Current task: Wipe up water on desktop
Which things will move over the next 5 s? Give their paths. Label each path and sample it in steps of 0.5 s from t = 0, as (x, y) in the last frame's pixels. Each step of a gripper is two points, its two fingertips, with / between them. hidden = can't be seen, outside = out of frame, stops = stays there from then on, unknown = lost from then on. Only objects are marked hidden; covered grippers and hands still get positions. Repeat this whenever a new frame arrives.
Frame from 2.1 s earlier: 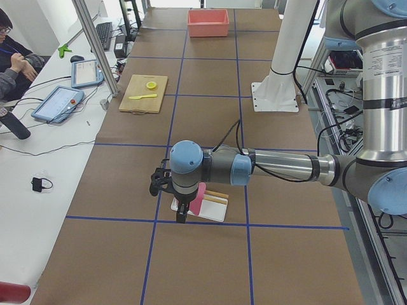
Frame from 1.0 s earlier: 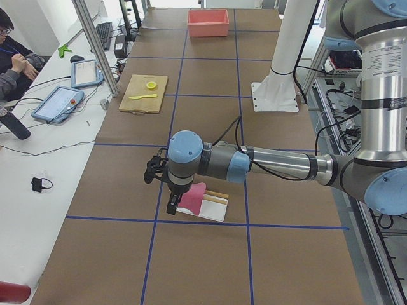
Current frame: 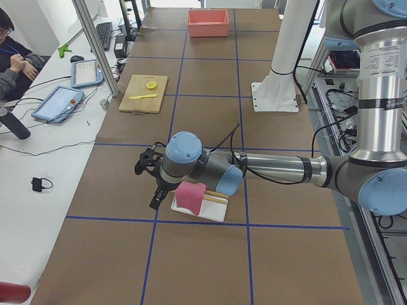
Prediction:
pink cloth: (191, 198) (191, 198) (191, 198) (191, 198) (191, 198) (191, 198) (191, 198) (190, 199) (188, 198) (185, 195) (182, 192)
robot's left gripper: (155, 204)/(167, 184) (161, 207)/(170, 186) (167, 202)/(174, 182) (170, 201)/(177, 185) (173, 198)/(178, 186) (175, 196)/(179, 186) (178, 196)/(181, 188) (180, 196)/(183, 189) (183, 193)/(183, 192) (184, 188)/(185, 187) (177, 183)/(178, 182)

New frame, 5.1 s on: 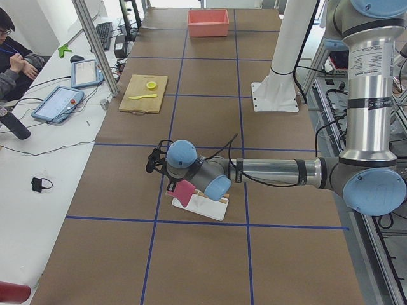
pink cloth: (182, 191) (167, 162) (163, 135) (166, 111) (174, 90) (184, 74) (190, 66) (193, 62) stops
robot's left gripper: (174, 180)/(175, 180) (159, 152)/(159, 152) (154, 125)/(154, 124) (161, 101)/(160, 101) (170, 81)/(169, 81) (181, 67)/(180, 66) (187, 56)/(187, 56) stops
robot's right gripper: (199, 2)/outside (197, 3)/outside (193, 9)/(188, 3) (191, 20)/(183, 15) (191, 38)/(181, 32) (194, 53)/(184, 47) (199, 62)/(189, 55) (205, 67)/(194, 60) (205, 68)/(195, 62) (201, 67)/(196, 63) (201, 67)/(195, 63)

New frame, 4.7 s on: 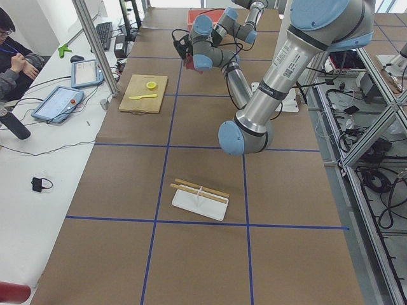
pink cloth: (193, 63) (194, 63) (194, 62) (195, 62) (197, 70) (200, 78) hidden hidden hidden (184, 55) (188, 53)
robot's left gripper: (189, 55)/(189, 55) (190, 55)/(189, 54) (191, 55)/(190, 54) (191, 55)/(191, 54) (191, 56)/(191, 55) (192, 65)/(188, 56) (184, 82)/(181, 65) (168, 106)/(171, 91) (152, 141)/(163, 128) (150, 203)/(162, 183) (156, 238)/(168, 215)
robot's right gripper: (201, 67)/(195, 63) (201, 67)/(195, 63) (200, 66)/(195, 63) (197, 64)/(197, 64) (196, 64)/(196, 63) (193, 61)/(193, 61) (188, 56)/(188, 56) (180, 50)/(180, 50) (177, 47)/(176, 47) (177, 45)/(177, 45) (186, 39)/(186, 39)

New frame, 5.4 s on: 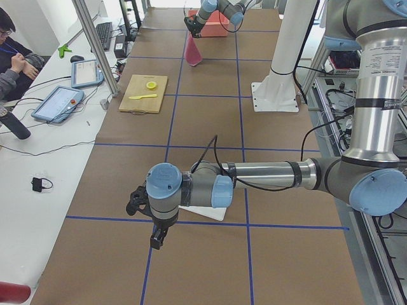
pink cloth: (193, 52) (191, 58) (196, 71) (203, 85) (204, 87) (204, 76) (205, 63) (204, 60) (204, 73) (203, 86) (205, 86)
robot's left gripper: (160, 243)/(171, 219) (162, 245)/(173, 220) (163, 245)/(174, 221) (164, 246)/(175, 222) (164, 246)/(175, 222) (165, 246)/(176, 222) (168, 247)/(178, 223) stops
robot's right gripper: (191, 39)/(191, 38) (188, 49)/(187, 49) (191, 65)/(191, 65) (200, 83)/(200, 82) (204, 85)/(204, 85) (208, 66)/(207, 65) (204, 47)/(204, 47) (205, 42)/(204, 42) (207, 63)/(207, 62) (205, 84)/(205, 84) (204, 90)/(204, 90)

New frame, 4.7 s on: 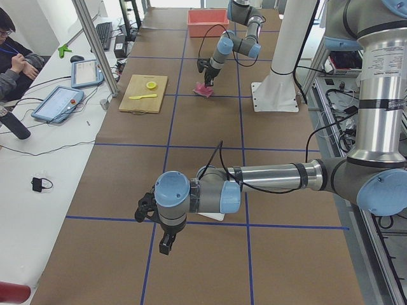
pink cloth: (203, 90) (206, 84) (209, 77) (210, 69) (209, 61) (210, 62) (212, 79) (211, 90) (206, 83) (201, 63) (195, 38)
robot's left gripper: (168, 248)/(179, 223) (168, 248)/(179, 223) (168, 247)/(178, 223) (168, 247)/(178, 222) (168, 247)/(178, 222) (167, 246)/(177, 222) (167, 246)/(177, 222) (167, 246)/(177, 222) (168, 247)/(177, 223) (175, 244)/(179, 218) (178, 231)/(180, 206)
robot's right gripper: (204, 89)/(204, 88) (206, 87)/(206, 86) (211, 66)/(211, 66) (209, 47)/(209, 46) (207, 39)/(207, 38) (208, 58)/(208, 58) (210, 80)/(209, 79) (208, 90)/(207, 89) (205, 77)/(204, 77) (200, 45)/(200, 45) (194, 26)/(194, 26)

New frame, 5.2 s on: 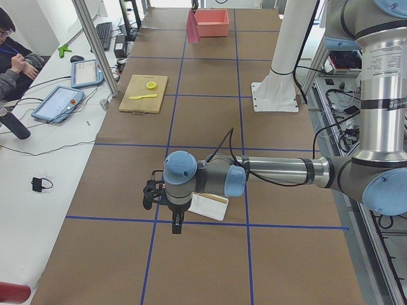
pink cloth: (192, 27) (207, 14) (219, 6) (222, 11) (217, 18) (214, 22) stops
robot's right gripper: (193, 16)/(193, 16) outside outside outside outside outside outside (221, 1)/outside (213, 2)/outside (212, 6)/(211, 0) (212, 6)/(210, 1)

